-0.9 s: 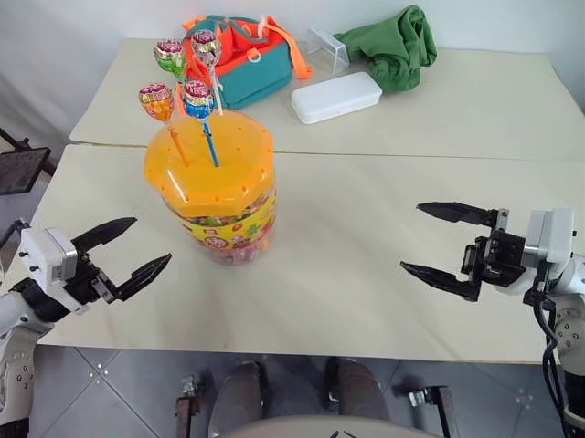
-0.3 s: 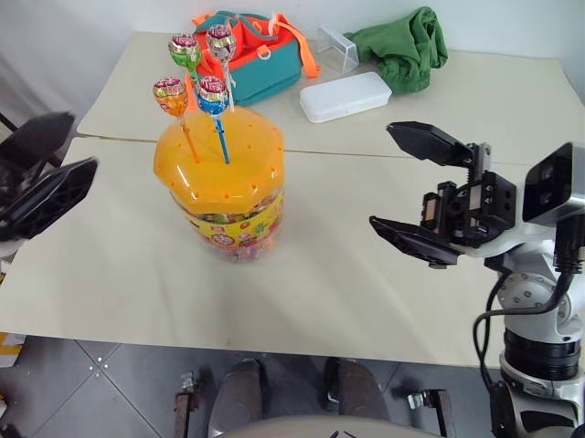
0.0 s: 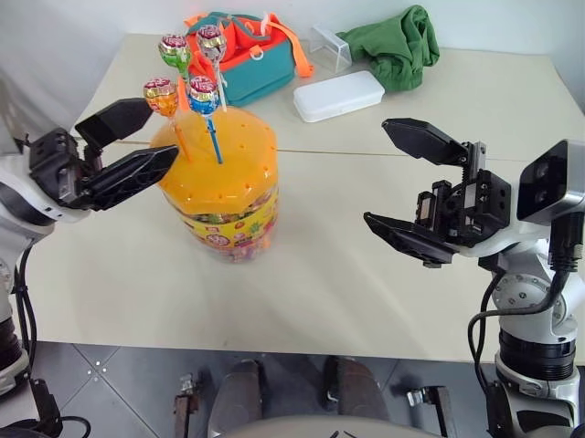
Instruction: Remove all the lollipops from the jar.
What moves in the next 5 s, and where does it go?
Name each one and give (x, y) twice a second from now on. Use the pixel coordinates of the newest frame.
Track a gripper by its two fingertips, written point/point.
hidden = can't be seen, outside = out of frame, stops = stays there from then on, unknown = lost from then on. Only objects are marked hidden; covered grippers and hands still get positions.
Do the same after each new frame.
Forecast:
orange lollipop: (168, 115) (165, 106) (33, 162) (84, 232) (135, 277) (126, 302) (126, 300) (120, 307) (123, 305) (120, 308) (118, 310)
green lollipop: (182, 69) (181, 68) (165, 70) (171, 69) (178, 67) (166, 66) (137, 29) (52, 202) (90, 273) (96, 284) (95, 276)
blue lollipop: (206, 114) (205, 114) (191, 117) (197, 115) (204, 112) (188, 117) (192, 111) (183, 114) (186, 113) (182, 115) (190, 101)
pale pink lollipop with white stick: (214, 62) (213, 61) (191, 66) (199, 64) (207, 62) (195, 61) (197, 60) (186, 61) (191, 60) (184, 61) (181, 61)
left gripper: (152, 103)/(178, 148) (186, 121)/(192, 127) (50, 166)/(57, 169) (59, 185)/(78, 203) (86, 82)/(111, 125) (161, 67)/(175, 97) (146, 38)/(151, 42) (63, 215)/(67, 218) (74, 263)/(83, 272) (40, 187)/(54, 218) (42, 185)/(50, 221)
right gripper: (382, 123)/(364, 214) (386, 130)/(364, 217) (351, 198)/(361, 287) (365, 175)/(368, 265) (401, 104)/(388, 203) (414, 84)/(389, 184) (409, 98)/(387, 197) (341, 177)/(350, 262) (306, 194)/(317, 262) (230, 115)/(231, 192) (189, 103)/(181, 144)

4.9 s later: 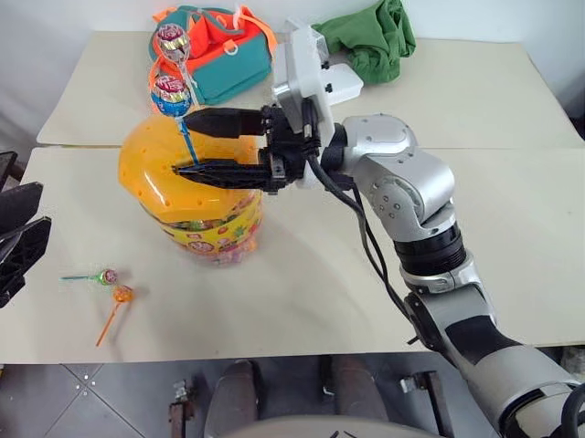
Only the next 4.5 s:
blue lollipop: (176, 115) (243, 44) (446, 224) (414, 217) (392, 210) (381, 208) stops
pale pink lollipop with white stick: (179, 61) (187, 58) (163, 62) (163, 63) (170, 61) (167, 61) hidden hidden (446, 214) (409, 217)
left gripper: (42, 183)/(50, 219) (44, 193)/(48, 231) (112, 240)/(117, 287) (128, 235)/(135, 281) (79, 203)/(86, 237) (63, 189)/(71, 218) (90, 198)/(99, 235) (128, 218)/(134, 259) (139, 227)/(148, 264) (101, 216)/(121, 241)
right gripper: (183, 120)/(173, 169) (216, 39)/(213, 46) (440, 224)/(440, 229) (435, 216)/(431, 243) (286, 99)/(268, 138) (195, 68)/(179, 94) (263, 33)/(258, 43) (396, 112)/(394, 118) (460, 198)/(451, 216) (420, 158)/(403, 203)

